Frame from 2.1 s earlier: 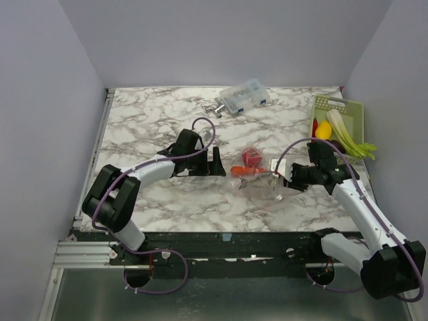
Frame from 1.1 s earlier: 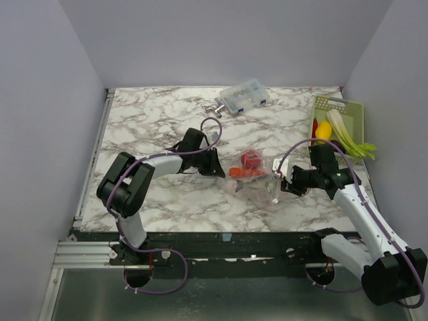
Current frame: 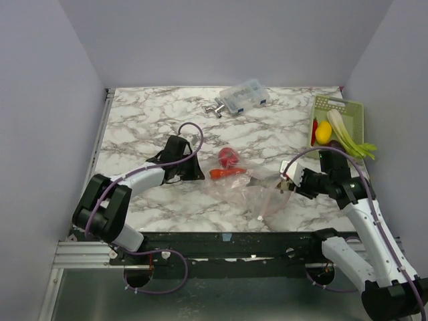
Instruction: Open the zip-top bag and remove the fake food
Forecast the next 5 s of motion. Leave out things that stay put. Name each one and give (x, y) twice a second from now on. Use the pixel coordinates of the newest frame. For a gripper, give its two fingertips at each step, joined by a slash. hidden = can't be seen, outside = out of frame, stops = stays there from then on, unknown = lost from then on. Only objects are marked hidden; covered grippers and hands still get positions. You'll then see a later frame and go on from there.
clear zip-top bag: (244, 185) (237, 183) (228, 182) (227, 183) (228, 182) (230, 181) (231, 181) (232, 180) (234, 180) (237, 179) (241, 179)
gray toy fish: (270, 183) (288, 183) (291, 181) (298, 166) (310, 140) (324, 124) (335, 121) (331, 127) (324, 130) stops
orange toy carrot: (227, 173) (219, 170) (207, 169) (206, 168) (207, 167) (208, 167) (209, 167) (210, 167) (211, 167) (212, 168) (215, 169)
red toy tomato: (228, 158) (221, 155) (209, 153) (208, 152) (209, 152) (210, 152) (211, 152) stops
robot's left gripper: (204, 176)/(204, 176) (195, 173)/(195, 173) (184, 173)/(184, 173) (182, 172)/(182, 172) (184, 171)/(184, 171) (185, 170)/(185, 170) (186, 171)/(186, 171) (187, 171)/(187, 171) (188, 171)/(188, 171) (190, 173)/(190, 173) (196, 178)/(196, 178)
robot's right gripper: (295, 189)/(297, 180) (310, 192)/(314, 184) (317, 191)/(321, 183) (320, 179)/(326, 172) (327, 154)/(335, 148) (337, 140)/(346, 138) (340, 139)/(348, 138) (332, 140)/(340, 140) (327, 134)/(346, 136) (309, 146)/(323, 137) (290, 192)/(292, 175)

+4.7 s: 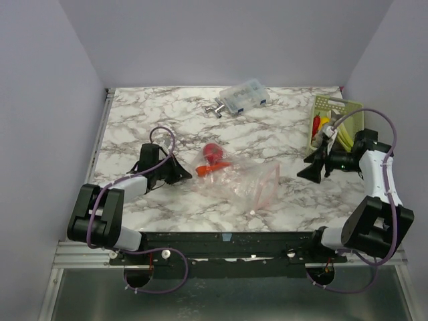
clear zip-top bag: (238, 179) (243, 179) (244, 179) (242, 179) (242, 179) (242, 179) (243, 180) (246, 184) (247, 187) (244, 189) (242, 190)
orange toy carrot: (213, 168) (216, 170) (218, 171) (218, 171) (220, 173) (223, 177) (227, 181) (235, 186) (238, 189) stops
red toy tomato: (213, 153) (214, 155) (215, 156) (214, 155) (218, 157) (224, 161) (230, 164) (237, 170) (242, 174) stops
robot's left gripper: (191, 175)/(191, 175) (200, 180)/(200, 180) (195, 182)/(206, 177) (189, 164)/(204, 158) (194, 146)/(196, 145) (204, 150)/(205, 150) (218, 160)/(219, 160) (226, 168)/(227, 168) (230, 170)/(232, 170) (233, 171)/(234, 170) (233, 174)/(234, 174)
robot's right gripper: (298, 173)/(304, 160) (283, 191)/(284, 175) (273, 182)/(274, 169) (268, 185)/(269, 172) (267, 181)/(268, 168) (259, 180)/(260, 168) (257, 179)/(258, 166) (257, 188)/(258, 175) (255, 192)/(255, 180) (254, 195)/(253, 184) (250, 193)/(249, 188)

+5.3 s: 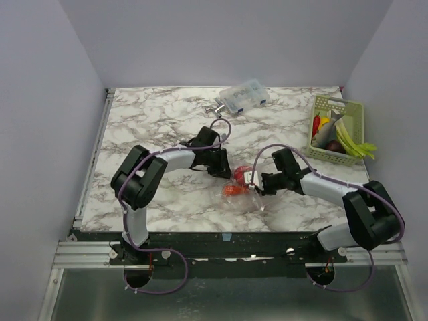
clear zip-top bag: (241, 190) (241, 189) (244, 188) (247, 190) (249, 192) (250, 193) stops
orange toy carrot: (240, 190) (247, 190) (254, 191) (262, 192) (275, 192) (289, 194) (305, 195) (316, 183) (326, 142) (344, 129) (341, 130)
robot's left gripper: (231, 177)/(233, 177) (216, 169)/(227, 167) (204, 172)/(221, 171) (197, 182)/(214, 182) (188, 171)/(204, 171) (186, 174)/(202, 174) (177, 172)/(193, 172) (178, 175)/(194, 174) (171, 168)/(189, 171) (167, 166)/(186, 170) (167, 165)/(185, 170)
robot's right gripper: (253, 191)/(252, 187) (262, 191)/(261, 187) (269, 192)/(268, 188) (278, 192)/(278, 188) (293, 192)/(293, 188) (306, 201)/(307, 196) (320, 206)/(322, 201) (334, 195)/(337, 191) (335, 159)/(340, 156) (347, 135)/(352, 135) (345, 139)/(350, 140)

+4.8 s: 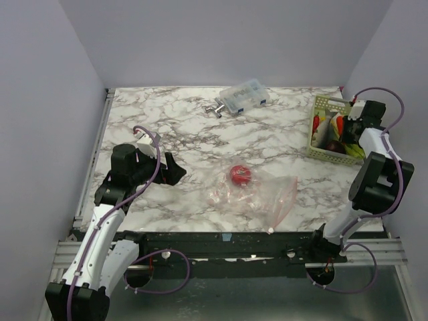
clear zip-top bag: (252, 193) (252, 193) (252, 193) (252, 193) (252, 193) (252, 193) (252, 193) (249, 191) (244, 188) (242, 184) (241, 181)
robot's left gripper: (167, 165)/(185, 170) (167, 165)/(185, 170) (168, 166)/(187, 170) (168, 167)/(186, 170) (177, 174)/(192, 175) (189, 177)/(204, 175) (200, 169)/(216, 168) (208, 165)/(222, 164) (217, 170)/(225, 169) (225, 169)/(231, 169) (229, 172)/(234, 171)
robot's right gripper: (341, 139)/(346, 140) (341, 137)/(347, 138) (335, 133)/(350, 134) (324, 143)/(341, 139) (304, 171)/(316, 157) (292, 204)/(296, 185) (285, 210)/(285, 196) (277, 197)/(278, 183) (260, 196)/(260, 180) (253, 190)/(257, 171) (250, 185)/(255, 168)

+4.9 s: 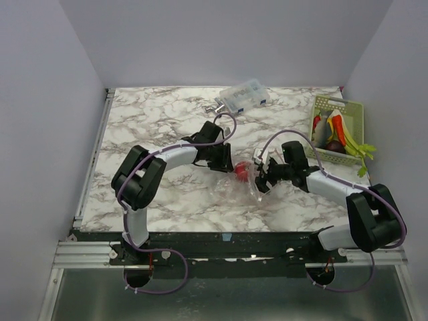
red toy tomato: (244, 171) (243, 170) (243, 170) (242, 169) (245, 171) (248, 173) (250, 174) (251, 174) (259, 177) (260, 175) (262, 174)
robot's left gripper: (228, 171)/(233, 171) (226, 172)/(232, 172) (220, 165)/(226, 165) (225, 154)/(227, 153) (236, 163)/(238, 163) (239, 167)/(241, 166) (242, 168)/(243, 168) (242, 169)/(243, 169) (245, 173)/(246, 173) (239, 174)/(241, 174) (215, 163)/(227, 162)

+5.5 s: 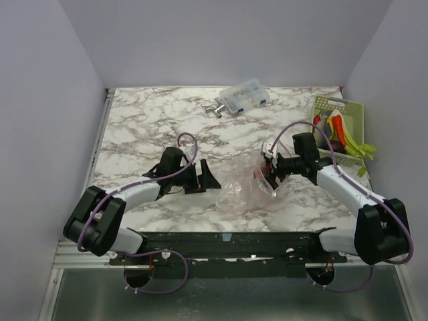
clear zip-top bag: (249, 183) (246, 181) (242, 179) (233, 178) (227, 176) (224, 174) stops
red toy tomato: (263, 172) (265, 171) (268, 170) (275, 166) (295, 156) (312, 144) (326, 130) (340, 115) (343, 112) stops
robot's left gripper: (207, 189)/(221, 186) (220, 191)/(224, 189) (208, 185)/(208, 185) (196, 184)/(196, 184) (187, 179)/(191, 178) (173, 165)/(190, 162) (159, 155)/(181, 158) (157, 156)/(179, 160) stops
robot's right gripper: (257, 183)/(260, 166) (258, 182)/(261, 164) (261, 179)/(265, 161) (267, 175)/(272, 158) (288, 166)/(296, 151) (304, 144)/(319, 134) (321, 117)/(339, 114) (336, 112)/(354, 114) (341, 108)/(359, 112) (339, 109)/(358, 114) (337, 109)/(358, 114)

